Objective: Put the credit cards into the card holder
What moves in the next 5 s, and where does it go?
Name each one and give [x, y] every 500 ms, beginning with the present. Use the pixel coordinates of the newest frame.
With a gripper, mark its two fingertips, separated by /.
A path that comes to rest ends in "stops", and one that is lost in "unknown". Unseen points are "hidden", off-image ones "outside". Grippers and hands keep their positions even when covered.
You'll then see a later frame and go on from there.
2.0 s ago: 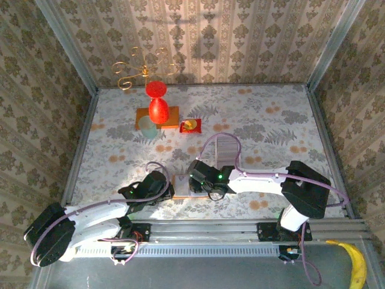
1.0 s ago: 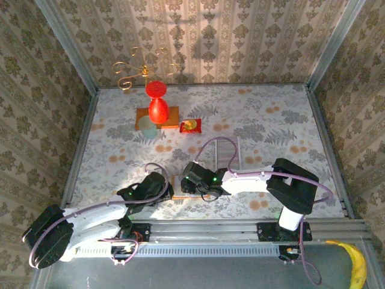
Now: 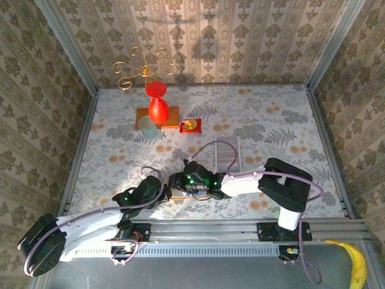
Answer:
robot's left gripper: [170, 190]/[170, 190] [167, 190]/[167, 190] [163, 189]/[166, 189] [162, 181]/[166, 181] [164, 182]/[168, 182] [164, 182]/[168, 182] [165, 184]/[168, 183] [165, 184]/[168, 184] [164, 184]/[168, 183] [162, 186]/[170, 185] [162, 189]/[172, 188]
robot's right gripper: [170, 183]/[176, 184] [158, 177]/[164, 179] [183, 159]/[192, 153] [224, 176]/[228, 156] [229, 179]/[227, 162] [227, 175]/[225, 164] [228, 174]/[227, 170] [229, 172]/[228, 171] [225, 169]/[225, 169] [202, 171]/[202, 171] [193, 179]/[193, 179]

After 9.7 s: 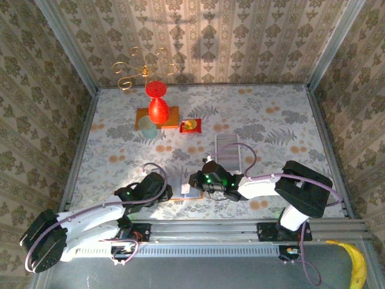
white credit card: [186, 184] [186, 185] [186, 186] [185, 186] [184, 187] [184, 187] [182, 186] [178, 186] stops
robot's right gripper: [190, 181]/[190, 181] [189, 181]/[189, 181] [189, 184]/[189, 184] [188, 185]/[188, 185] [186, 185]/[186, 185] [185, 186]/[191, 187] [187, 186]/[191, 187] [183, 185]/[189, 186] [189, 187]/[191, 187] [184, 187]/[186, 187] [188, 187]/[188, 187]

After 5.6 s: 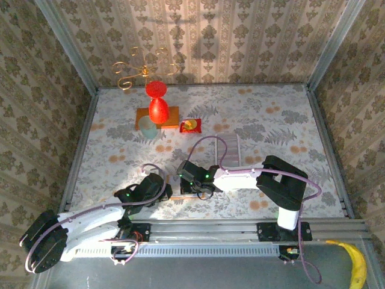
robot's left gripper: [166, 190]/[170, 189] [165, 190]/[172, 188] [165, 190]/[171, 189] [165, 190]/[171, 189] [165, 190]/[171, 189] [165, 190]/[171, 189] [165, 190]/[171, 189] [165, 190]/[171, 189] [162, 192]/[168, 190] [156, 191]/[163, 189] [158, 184]/[168, 183]
robot's right gripper: [185, 188]/[185, 188] [183, 188]/[183, 188] [182, 184]/[186, 184] [188, 189]/[196, 190] [188, 189]/[196, 189] [188, 189]/[195, 189] [190, 188]/[193, 188] [191, 185]/[191, 185] [175, 185]/[181, 186] [173, 174]/[184, 177] [214, 174]/[222, 157]

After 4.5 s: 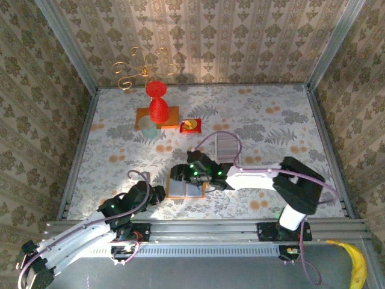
white credit card: hidden hidden hidden hidden hidden hidden [220, 165] [203, 173] [194, 183] [192, 183] [191, 182]
robot's left gripper: [156, 191]/[163, 189] [158, 184]/[168, 184] [163, 184]/[172, 183] [162, 185]/[170, 184] [162, 186]/[169, 186] [162, 186]/[169, 186] [161, 186]/[170, 186] [162, 187]/[174, 187] [164, 187]/[175, 187] [166, 187]/[174, 187] [169, 187]/[175, 187]
robot's right gripper: [172, 175]/[183, 177] [213, 173]/[222, 156] [231, 178]/[231, 162] [228, 173]/[227, 164] [228, 171]/[228, 168] [230, 172]/[230, 172] [226, 167]/[226, 167] [207, 173]/[207, 173] [198, 181]/[198, 181] [194, 181]/[194, 181] [192, 178]/[192, 178]

